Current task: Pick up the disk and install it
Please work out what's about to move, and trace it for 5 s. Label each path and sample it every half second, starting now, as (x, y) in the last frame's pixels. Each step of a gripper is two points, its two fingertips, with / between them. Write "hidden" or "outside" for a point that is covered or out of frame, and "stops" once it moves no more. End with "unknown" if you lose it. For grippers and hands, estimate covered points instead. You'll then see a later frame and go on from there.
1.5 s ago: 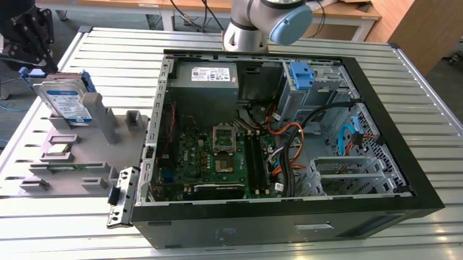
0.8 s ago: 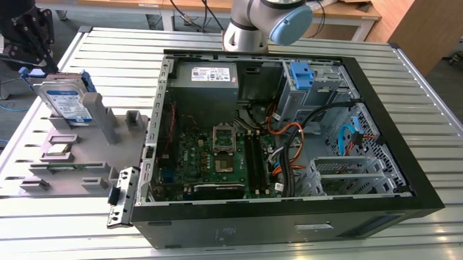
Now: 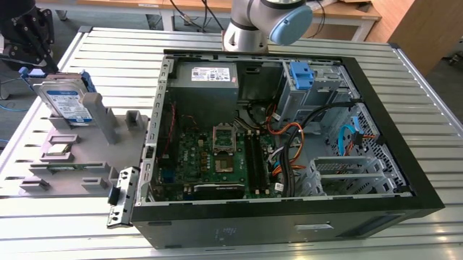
gripper: (53, 79)/(53, 79) (55, 75)/(51, 83) (57, 71)/(48, 85) (58, 67)/(45, 88) (59, 68)/(46, 88) (60, 70)/(47, 90) (60, 71)/(48, 92) (61, 73)/(50, 93) (61, 75)/(51, 95) (62, 77)/(52, 97) (62, 78)/(53, 98)

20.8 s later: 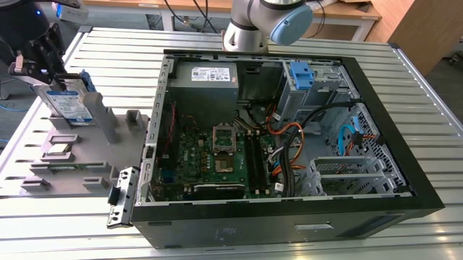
hard disk in blue caddy: (67, 100) (67, 100) (67, 100) (66, 98) (64, 95) (63, 92) (62, 90) (61, 89) (60, 88) (59, 85) (57, 83)
gripper: (65, 86)/(61, 96) (65, 86)/(61, 96) (65, 86)/(61, 96) (64, 84)/(60, 94) (62, 81)/(58, 91) (60, 78)/(56, 88) (58, 76)/(54, 85) (58, 75)/(54, 85) (58, 75)/(54, 85) (57, 74)/(53, 84) (55, 71)/(51, 81)

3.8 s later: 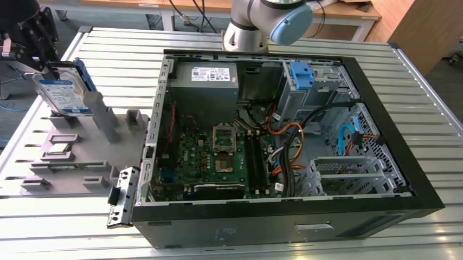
hard disk in blue caddy: (61, 89) (59, 86) (58, 84) (56, 81) (55, 79) (53, 76) (51, 72) (49, 69) (47, 66) (46, 61) (43, 57)
gripper: (58, 75)/(54, 85) (58, 75)/(53, 85) (56, 72)/(52, 82) (54, 69)/(49, 79) (51, 65)/(46, 75) (49, 61)/(44, 71) (46, 57)/(41, 66) (43, 52)/(38, 62) (40, 48)/(35, 58) (38, 43)/(32, 53) (35, 38)/(29, 48)

